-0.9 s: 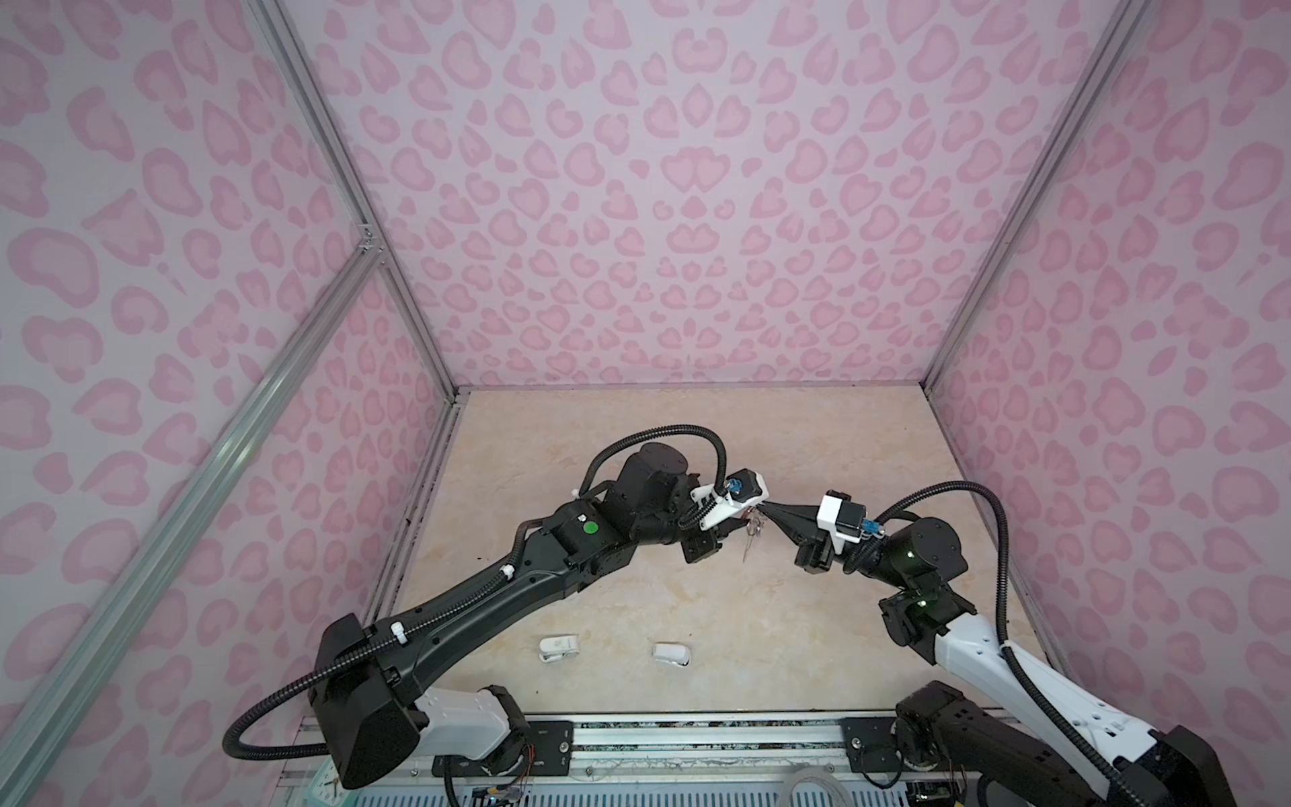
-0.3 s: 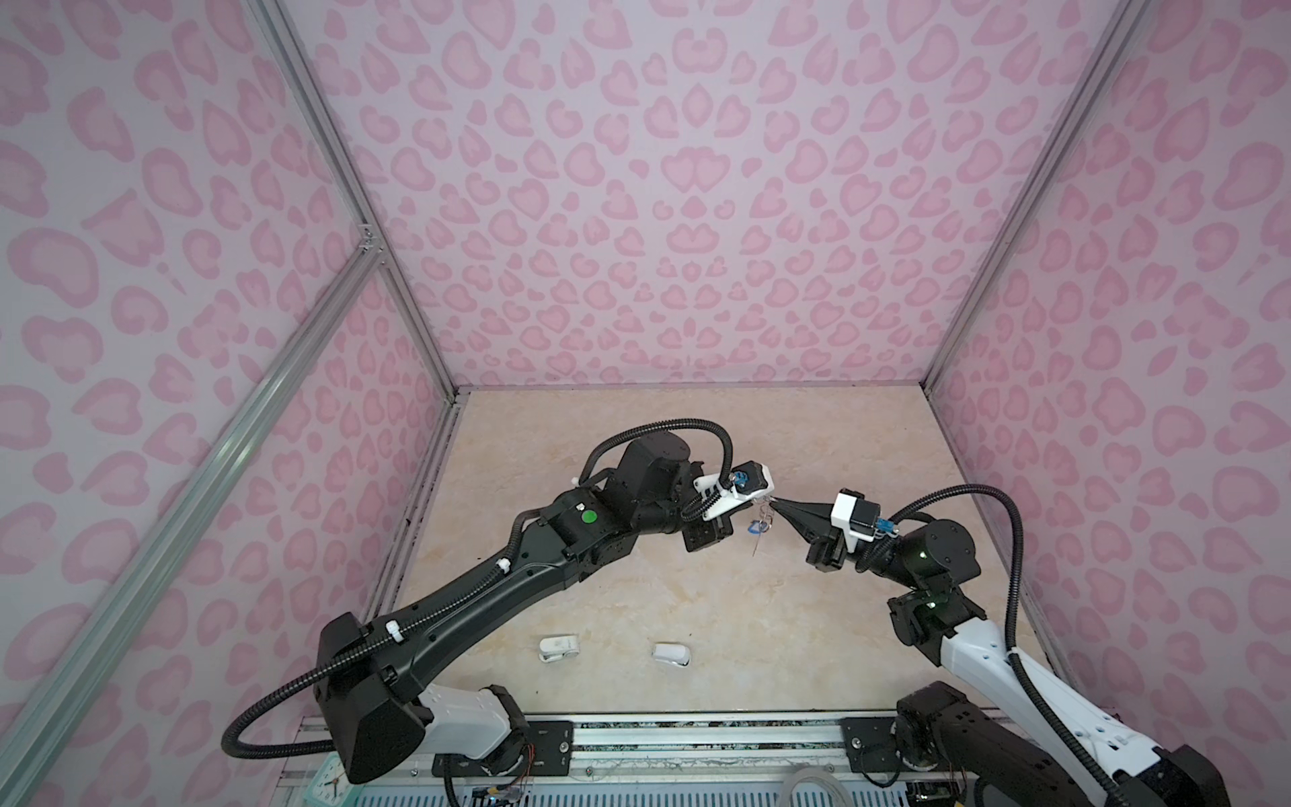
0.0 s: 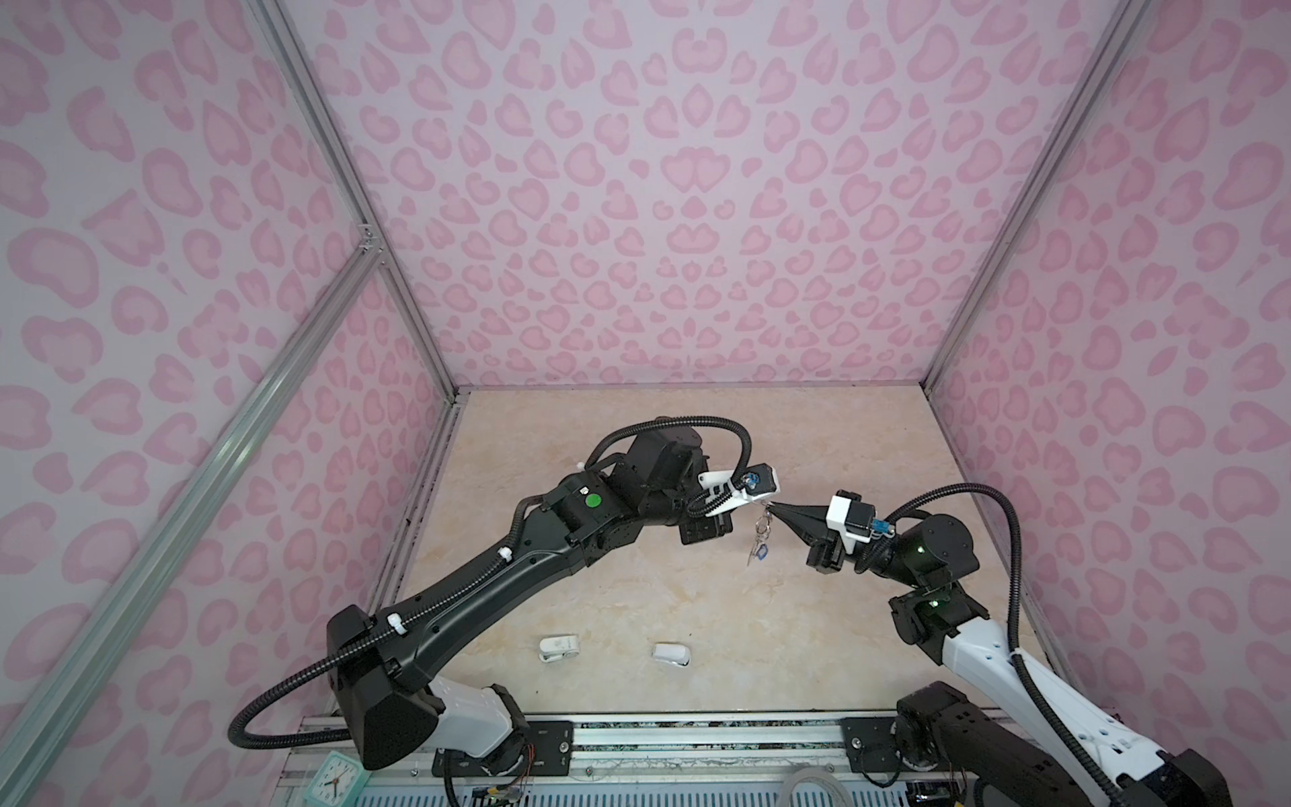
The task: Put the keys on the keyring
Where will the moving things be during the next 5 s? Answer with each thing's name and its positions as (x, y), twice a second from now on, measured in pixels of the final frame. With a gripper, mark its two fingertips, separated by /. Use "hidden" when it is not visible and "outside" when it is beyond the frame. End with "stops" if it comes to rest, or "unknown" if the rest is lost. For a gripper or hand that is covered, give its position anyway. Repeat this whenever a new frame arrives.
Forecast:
grey metal keyring plate: (762, 518) (756, 516) (758, 514) (807, 493) (786, 505) (740, 504) (699, 500) (688, 501) stops
blue-headed key: (761, 553) (754, 547) (756, 539) (818, 513) (803, 510) (764, 503) (742, 496) stops
robot's left gripper: (743, 497)/(743, 499) (740, 503)/(740, 504) (742, 503)/(742, 504) (792, 480)/(792, 482) (785, 481)/(786, 482) (697, 523)/(698, 524) (659, 509)/(659, 510) (651, 514)/(652, 516) (654, 538)/(657, 544) (629, 515)/(637, 523) (545, 496)/(557, 498)
robot's right gripper: (770, 505)/(770, 505) (765, 507)/(765, 506) (765, 507)/(767, 503) (827, 506)/(853, 489) (860, 508)/(887, 495) (831, 519)/(853, 505) (813, 522)/(834, 507) (808, 523)/(828, 508) (809, 525)/(831, 509) (810, 515)/(833, 502) (849, 508)/(876, 506)

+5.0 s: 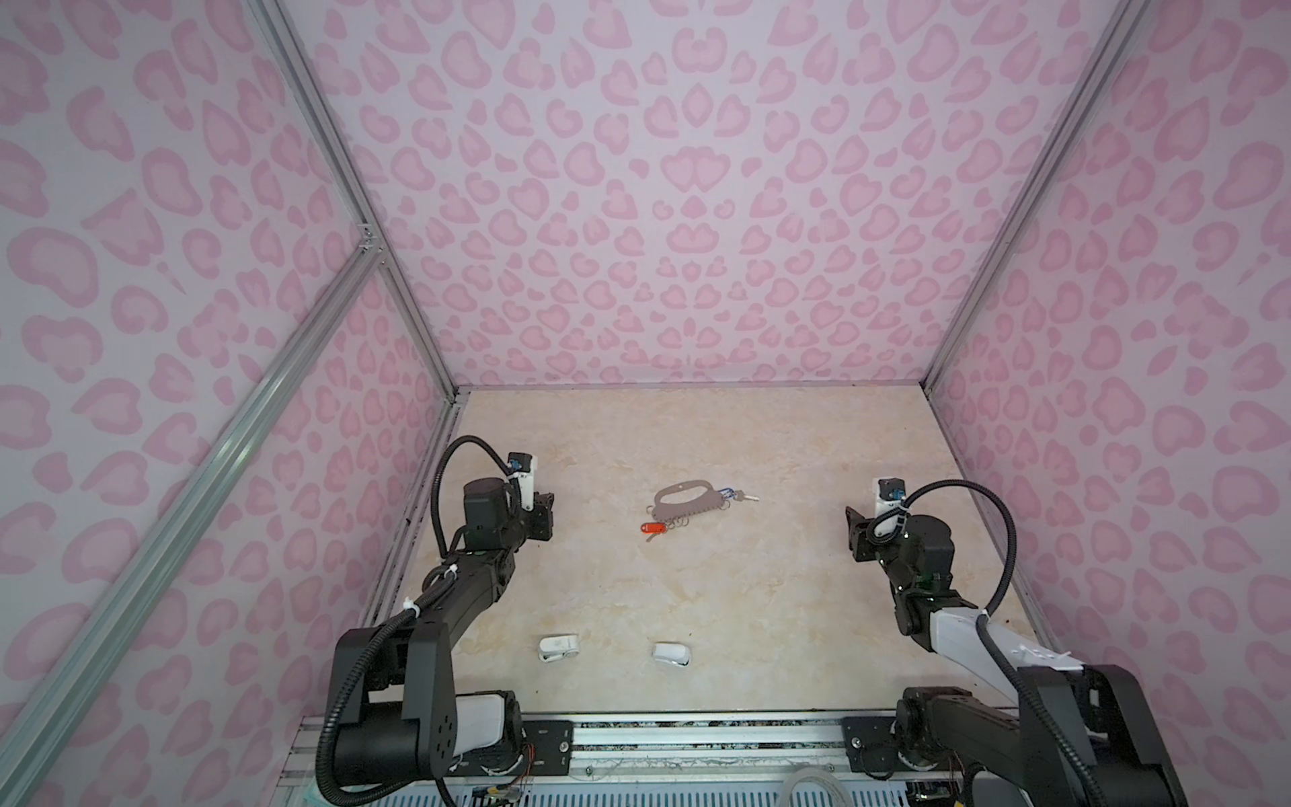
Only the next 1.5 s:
robot's left gripper: (541, 496)/(554, 498) (526, 497)/(541, 498) (513, 495)/(560, 497) (512, 494)/(558, 497)

